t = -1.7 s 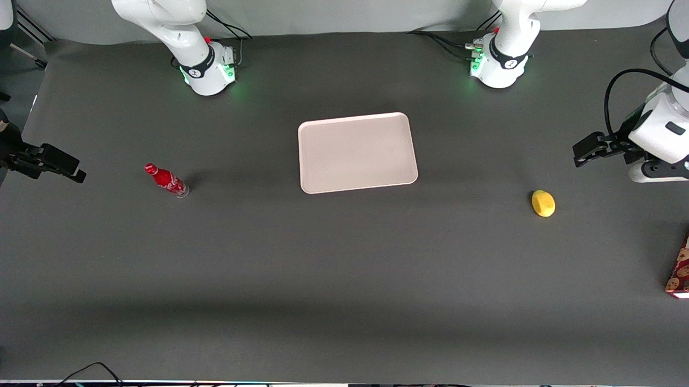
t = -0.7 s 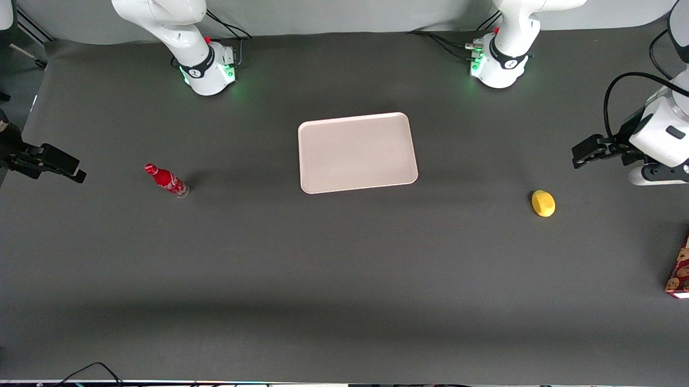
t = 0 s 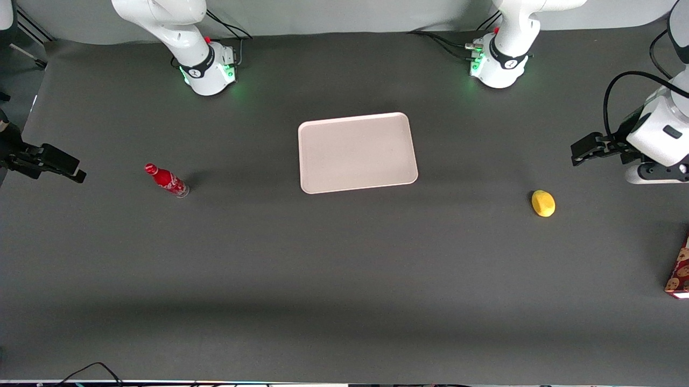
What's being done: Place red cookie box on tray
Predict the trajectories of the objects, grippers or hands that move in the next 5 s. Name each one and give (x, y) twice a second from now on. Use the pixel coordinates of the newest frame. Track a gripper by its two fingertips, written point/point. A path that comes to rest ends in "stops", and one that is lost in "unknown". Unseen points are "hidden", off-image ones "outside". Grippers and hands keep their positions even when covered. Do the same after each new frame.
gripper: (575, 162)/(621, 160) (585, 157)/(632, 164) (655, 162)/outside outside outside outside outside (683, 249)/outside (688, 256)/outside outside outside

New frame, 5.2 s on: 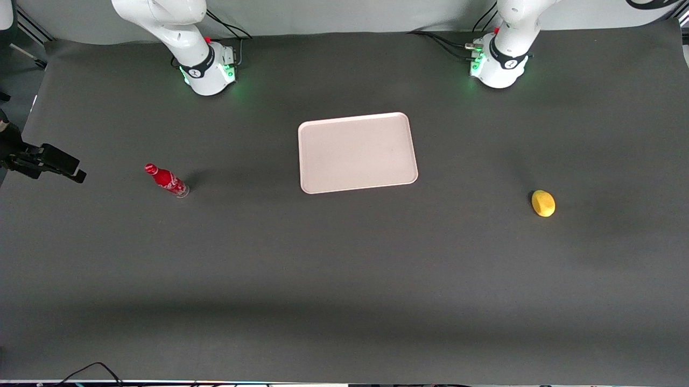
red cookie box: hidden hidden (599, 183) (490, 165) (423, 144) (408, 146) (405, 148) (403, 149) (400, 148) stops
gripper: outside outside (587, 184)/(595, 184) (483, 166)/(489, 165) (416, 145)/(422, 144) (404, 145)/(409, 145) (397, 143)/(403, 142) (398, 150)/(403, 149) (393, 145)/(398, 145) (386, 148)/(408, 145) (382, 152)/(409, 147)

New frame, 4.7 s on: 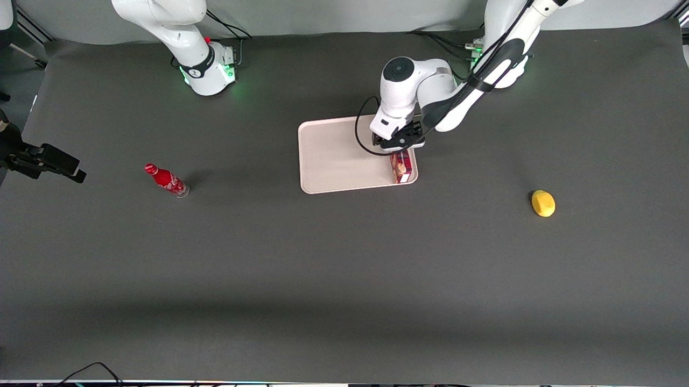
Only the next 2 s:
gripper: (384, 148)/(410, 144) (384, 158)/(412, 153) (400, 148)/(433, 144) (503, 139)/(545, 132) (562, 158)/(604, 151)

